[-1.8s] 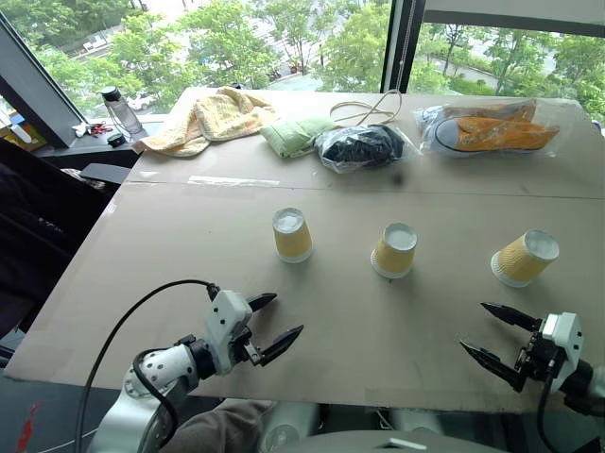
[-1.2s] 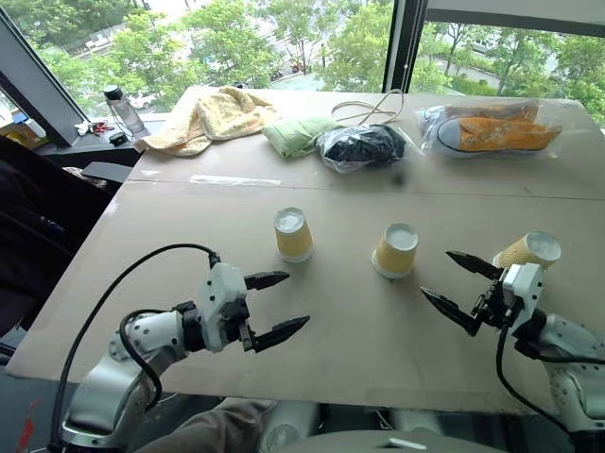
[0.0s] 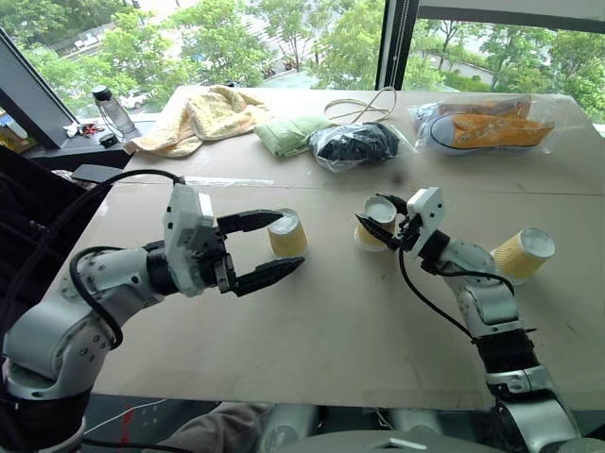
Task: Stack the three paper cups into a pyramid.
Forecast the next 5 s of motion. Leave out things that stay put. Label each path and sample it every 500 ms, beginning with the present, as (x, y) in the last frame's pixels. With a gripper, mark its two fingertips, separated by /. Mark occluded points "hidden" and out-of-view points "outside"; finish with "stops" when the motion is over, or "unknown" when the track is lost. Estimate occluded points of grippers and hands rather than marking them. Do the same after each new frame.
yellow paper cup: (375, 224) (365, 221) (364, 221) (364, 221) (364, 221) (364, 221) (364, 221) (364, 221) (362, 222) stops
yellow paper cup: (523, 257) (523, 257) (523, 257) (519, 255) (505, 247) (485, 233) (446, 211) (407, 213) (402, 222) (399, 224) (399, 227)
left gripper: (285, 215)/(305, 258) (270, 205)/(296, 242) (318, 191)/(340, 231) (345, 189)/(365, 230) (346, 193)/(365, 234) (342, 196)/(358, 241) (327, 199)/(343, 245) (309, 194)/(328, 239) (314, 199)/(331, 245) (316, 200)/(332, 247) (309, 199)/(328, 244)
right gripper: (375, 193)/(354, 214) (377, 178)/(348, 205) (472, 183)/(426, 208) (550, 211)/(494, 221) (542, 216)/(492, 221) (512, 204)/(471, 210) (463, 184)/(431, 193) (419, 184)/(390, 196) (413, 194)/(385, 205) (410, 195)/(380, 207) (418, 191)/(382, 210)

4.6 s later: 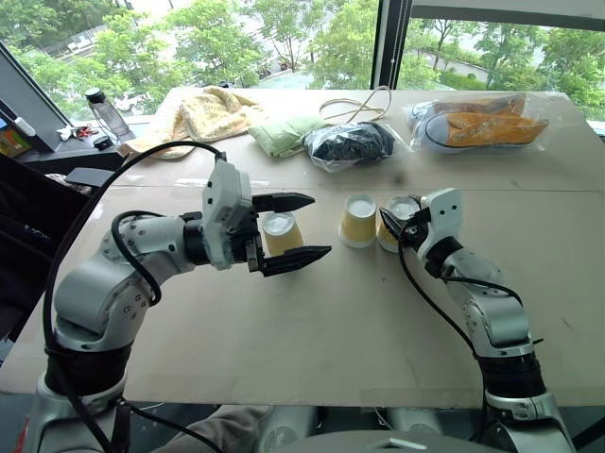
yellow paper cup: (285, 237) (287, 237) (289, 236) (291, 236) (293, 236) (293, 236) (291, 235) (324, 220) (364, 201) (397, 187) (396, 189)
left gripper: (316, 200)/(332, 247) (303, 199)/(324, 241) (272, 200)/(304, 227) (264, 204)/(300, 224) (280, 208)/(314, 229) (273, 210)/(308, 231) (280, 210)/(303, 224) (315, 194)/(338, 209) (359, 173)/(380, 191) (395, 157)/(415, 176) (394, 158)/(414, 180)
right gripper: (409, 195)/(379, 208) (420, 194)/(386, 215) (431, 206)/(405, 242) (439, 220)/(418, 265) (447, 232)/(426, 280) (448, 232)/(427, 279) (448, 239)/(428, 288) (465, 235)/(441, 277) (486, 227)/(455, 263) (503, 220)/(466, 252) (500, 221)/(463, 252)

